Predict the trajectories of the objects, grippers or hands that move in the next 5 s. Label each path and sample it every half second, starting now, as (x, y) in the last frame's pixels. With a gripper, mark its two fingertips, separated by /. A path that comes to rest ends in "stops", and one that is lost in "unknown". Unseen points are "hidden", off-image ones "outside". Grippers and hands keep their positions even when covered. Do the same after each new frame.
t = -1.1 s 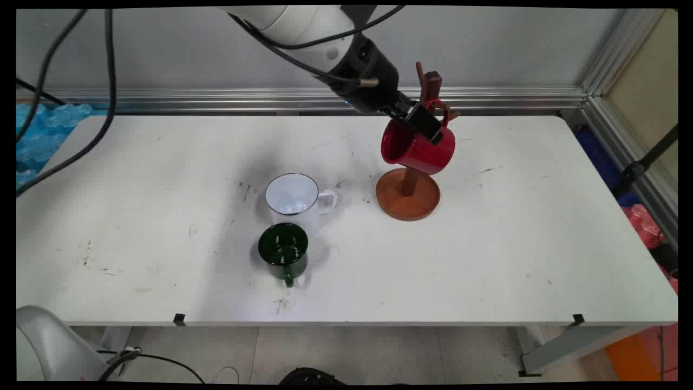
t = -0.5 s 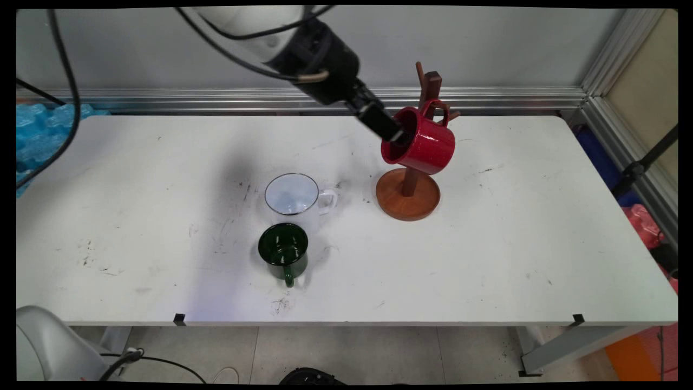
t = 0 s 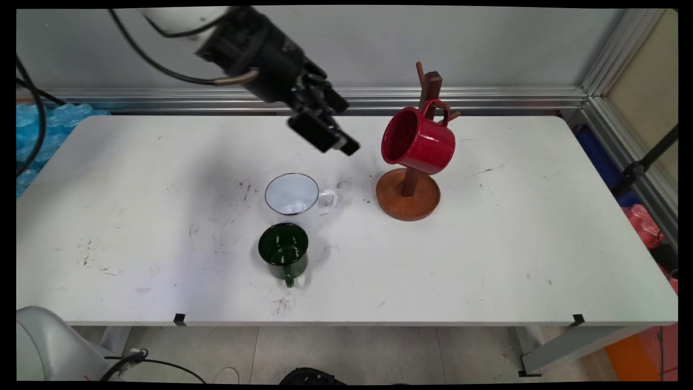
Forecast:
red mug: (419, 140) (419, 140) (419, 140) (419, 140) (419, 140) (419, 140) (419, 140) (419, 141) (424, 137) (436, 133) (441, 142)
gripper: (354, 149)/(344, 108) (327, 155)/(325, 109) (358, 143)/(348, 101) (399, 147)/(383, 112) (417, 159)/(400, 122) (435, 170)/(416, 132) (433, 166)/(420, 140) (430, 161)/(423, 149) (434, 156)/(430, 149) (446, 153)/(441, 145) (450, 164)/(445, 157)

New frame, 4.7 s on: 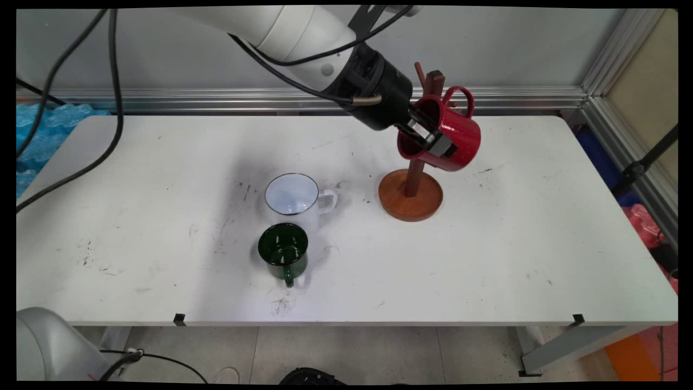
red mug: (441, 131) (441, 148) (405, 153) (342, 123) (308, 102) (290, 92) (283, 105) (280, 124) (279, 138) (279, 150) (280, 155)
gripper: (450, 152)/(445, 144) (450, 170)/(445, 163) (411, 177)/(407, 168) (345, 146)/(343, 138) (309, 124)/(309, 117) (291, 113)/(291, 106) (280, 124)/(282, 118) (275, 143)/(278, 136) (273, 156)/(276, 149) (272, 168)/(276, 159) (274, 178)/(280, 156)

